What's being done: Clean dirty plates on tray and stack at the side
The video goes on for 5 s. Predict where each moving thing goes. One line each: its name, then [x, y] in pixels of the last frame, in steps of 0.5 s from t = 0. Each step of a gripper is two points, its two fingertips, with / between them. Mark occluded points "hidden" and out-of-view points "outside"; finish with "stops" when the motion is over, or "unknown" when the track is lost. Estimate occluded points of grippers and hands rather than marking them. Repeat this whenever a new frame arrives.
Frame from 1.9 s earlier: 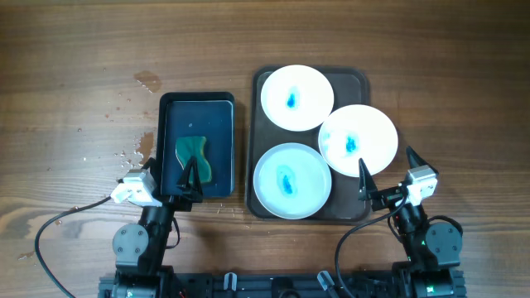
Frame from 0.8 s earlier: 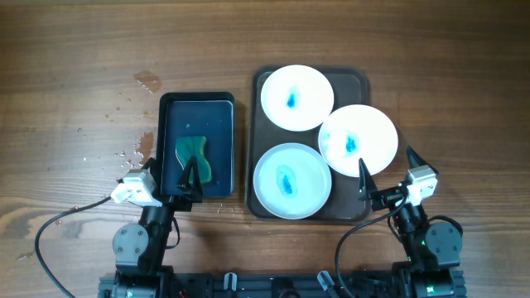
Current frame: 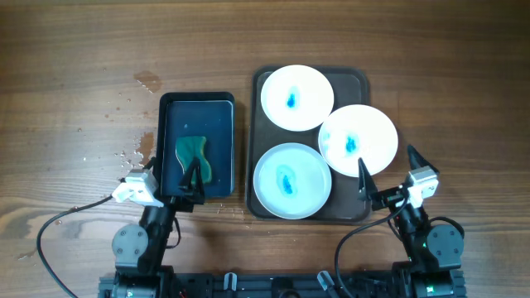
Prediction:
light blue plate: [292, 180] [292, 180] [292, 180] [292, 180] [292, 180] [292, 180] [290, 179] [287, 178] [289, 174] stops
green sponge: [194, 160] [194, 160] [194, 160] [194, 163] [197, 168] [210, 173] [248, 176] [285, 180] [298, 181] [292, 183] [241, 165]
robot's left gripper: [157, 157]/[195, 158] [161, 138]/[201, 135] [173, 159]/[198, 148] [192, 165]/[202, 161] [200, 163]/[200, 163] [201, 168]/[201, 168] [241, 156]/[241, 156] [285, 174]/[285, 174] [300, 162]/[300, 162] [295, 179]/[295, 179] [256, 166]/[256, 166]
robot's right gripper: [360, 159]/[405, 146] [358, 147]/[400, 136] [333, 172]/[345, 173] [330, 180]/[341, 181] [332, 190]/[343, 192] [333, 187]/[342, 189] [323, 176]/[324, 176] [324, 176]/[324, 176] [327, 176]/[327, 176] [323, 177]/[323, 177] [323, 177]/[323, 177]

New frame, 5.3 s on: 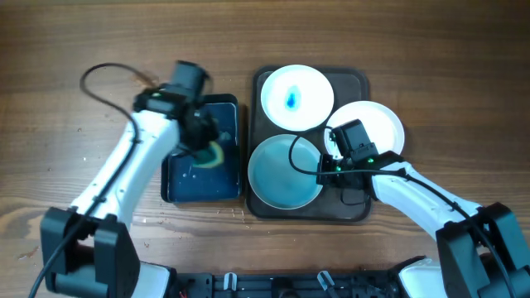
light blue plate: [286, 171] [251, 144] [222, 124] [217, 122] [216, 118] [265, 116] [342, 116] [418, 117] [439, 136] [434, 138] [433, 137]
green sponge: [207, 153] [198, 161] [192, 167] stops
robot's left gripper: [205, 143]/[205, 143] [162, 169]/[192, 153] [125, 173]/[163, 146] stops
robot's right gripper: [322, 173]/[322, 173] [325, 145]/[325, 145] [255, 113]/[255, 112] [247, 114]/[247, 114] [238, 110]/[238, 110] [235, 108]/[235, 107] [242, 110]/[242, 110] [436, 99]/[436, 99] [469, 167]/[476, 177] [398, 129]/[422, 140] [402, 148]/[402, 148]

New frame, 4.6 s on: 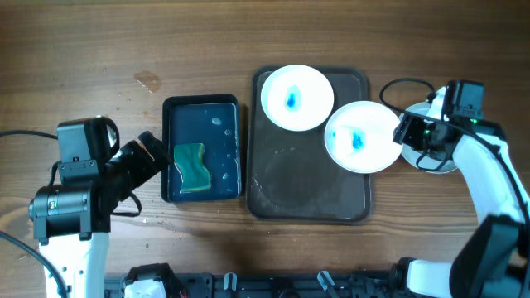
white plate: [364, 137] [364, 140] [324, 165] [307, 175] [307, 175] [307, 175] [307, 175] [306, 174] [303, 169] [300, 165] [299, 165]
green sponge: [192, 167] [192, 167] [192, 167] [194, 171] [195, 172] [195, 171] [196, 171] [212, 171] [251, 172] [290, 174] [287, 172]
robot's left gripper: [125, 173]/[163, 147] [125, 173]/[163, 147] [141, 164]/[178, 142] [190, 176]/[201, 172] [186, 171]/[209, 164] [188, 162]/[197, 160] [193, 174]/[197, 173] [209, 144]/[209, 144] [261, 141]/[261, 141] [290, 164]/[290, 164] [315, 159]/[315, 159]
robot's right gripper: [395, 132]/[419, 141] [402, 152]/[402, 152] [341, 174]/[348, 176] [347, 161]/[362, 162] [347, 161]/[362, 163] [348, 162]/[363, 164] [343, 168]/[362, 171] [338, 164]/[348, 166] [337, 165]/[337, 165] [335, 166]/[335, 166] [333, 167]/[334, 167]

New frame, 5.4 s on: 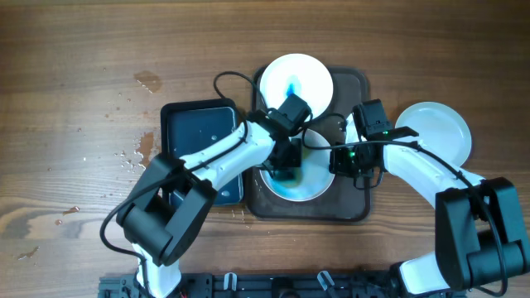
white plate: [298, 165] [298, 161] [297, 164] [296, 163] [279, 152] [239, 129] [217, 125] [210, 131] [245, 112] [280, 92] [332, 105]
green sponge: [284, 171] [304, 164] [292, 173] [236, 171] [193, 177] stops
robot's left gripper: [289, 165]/[289, 165] [308, 156]/[308, 156] [288, 165]/[288, 165] [251, 143]/[251, 143] [187, 167]/[206, 160] [131, 148]/[172, 126] [120, 154]/[163, 131] stops
robot's right gripper: [332, 168]/[333, 168] [333, 168]/[333, 168] [333, 168]/[333, 168] [332, 168]/[333, 168] [340, 173]/[341, 173] [265, 119]/[265, 119] [247, 121]/[247, 121] [235, 127]/[235, 127] [233, 125]/[233, 125] [291, 103]/[292, 103] [471, 162]/[472, 163]

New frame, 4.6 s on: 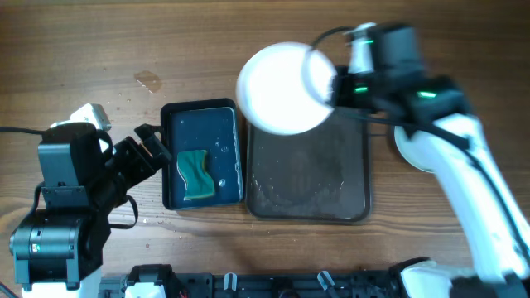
white plate: [287, 89] [344, 110] [401, 131] [436, 143] stops
white plate: hidden hidden hidden [300, 108] [303, 146] [298, 157] [298, 157] [298, 157] [298, 157] [293, 156] [288, 154]
green sponge: [195, 175] [195, 175] [195, 175] [195, 175] [195, 175] [197, 180] [199, 184] [199, 190] [198, 160] [230, 159] [263, 159]
robot's left gripper: [120, 155]/[162, 131] [120, 155]/[162, 131] [120, 155]/[162, 131] [120, 154]/[162, 131] [128, 157]/[169, 135] [198, 188]/[209, 183] [187, 162]/[203, 156] [182, 176]/[201, 169] [194, 146]/[194, 146] [251, 131]/[252, 131] [266, 152]/[266, 152]
robot's right gripper: [332, 86]/[333, 86] [465, 153]/[475, 171] [329, 73]/[350, 73] [338, 93]/[338, 93] [331, 158]/[341, 163] [338, 165]/[349, 166] [338, 165]/[349, 166] [337, 164]/[350, 165] [327, 155]/[343, 158] [325, 156]/[325, 156] [325, 156]/[325, 156]

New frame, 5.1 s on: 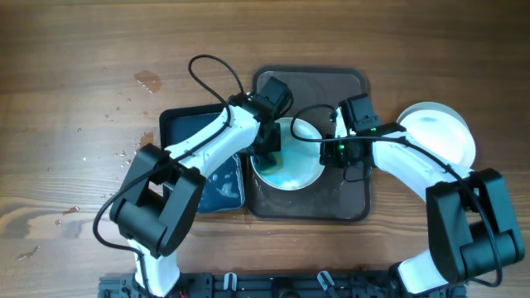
white plate: [287, 154] [289, 154] [293, 151] [295, 151] [291, 148] [283, 142] [275, 135] [224, 131] [211, 133] [207, 131] [206, 131]
green sponge: [269, 159] [285, 164] [284, 158] [296, 160] [283, 168] [243, 172] [203, 176] [195, 176] stops
robot's left gripper: [261, 148]/[261, 148] [318, 157]/[318, 157] [263, 149]/[263, 149] [322, 161]/[322, 161] [269, 153]/[269, 153] [210, 139]/[210, 139] [164, 156]/[198, 140] [109, 157]/[143, 125] stops
robot's right gripper: [324, 157]/[324, 157] [325, 158]/[326, 158] [325, 158]/[325, 158] [330, 156]/[330, 156] [325, 157]/[325, 157] [325, 157]/[325, 157] [332, 127]/[333, 127] [249, 120]/[250, 120] [236, 128]/[236, 128] [231, 125]/[231, 125] [230, 124]/[230, 124]

